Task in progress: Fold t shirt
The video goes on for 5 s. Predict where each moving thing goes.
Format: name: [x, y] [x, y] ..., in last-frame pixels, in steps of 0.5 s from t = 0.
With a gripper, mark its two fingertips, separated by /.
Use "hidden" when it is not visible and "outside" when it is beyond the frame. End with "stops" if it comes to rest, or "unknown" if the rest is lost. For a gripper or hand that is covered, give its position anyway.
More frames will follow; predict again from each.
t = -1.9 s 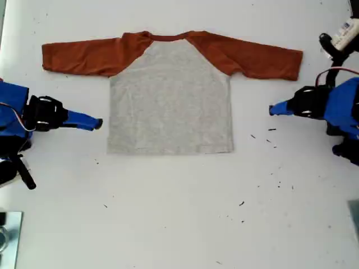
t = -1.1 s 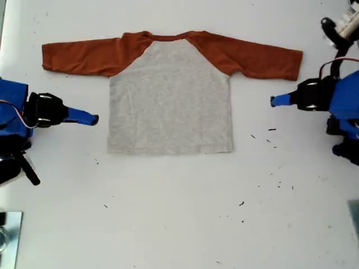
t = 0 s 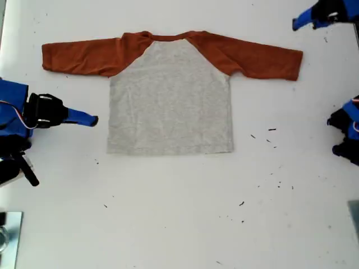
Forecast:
grey T-shirt with rust sleeves: [171, 87] [171, 87] [175, 86] [167, 89] [165, 90] [165, 90] [165, 90] [165, 90] [164, 89] [164, 89] [171, 93]
robot's left gripper: [95, 126]/[95, 126] [95, 127]/[95, 127] [95, 127]/[95, 127] [95, 127]/[95, 127] [95, 127]/[96, 127] [98, 124]/[98, 124] [77, 89]/[77, 89] [46, 63]/[48, 60] [47, 67]/[57, 56] [55, 51]/[56, 51] [110, 48]/[110, 48]
robot's right gripper: [318, 19]/[305, 18] [308, 44]/[291, 45] [305, 44]/[302, 44] [227, 36]/[222, 38] [243, 63]/[233, 65] [282, 98]/[280, 98] stops

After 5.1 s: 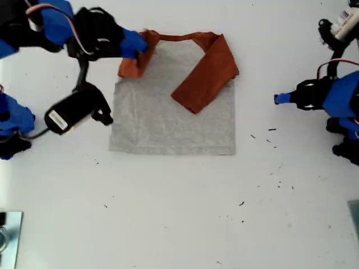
grey T-shirt with rust sleeves: [174, 95] [174, 96] [174, 96] [174, 96] [175, 96] [175, 94] [179, 105] [181, 105] [175, 77] [171, 72] [171, 72]
robot's left gripper: [144, 60]/[149, 57] [127, 66]/[131, 65] [90, 100]/[90, 100] [107, 113]/[121, 113] [108, 125]/[122, 126] [117, 139]/[124, 139] [130, 144]/[130, 144] [133, 155]/[133, 155] [119, 53]/[125, 52] [115, 69]/[121, 67] [95, 115]/[95, 115]
robot's right gripper: [281, 99]/[279, 100] [281, 99]/[279, 100] [280, 103]/[278, 103] [258, 106]/[237, 111] [237, 128]/[217, 134] [235, 130]/[223, 133] [231, 134]/[228, 135] [228, 131]/[226, 132] [246, 41]/[231, 39] [280, 51]/[259, 45] [279, 109]/[262, 107]

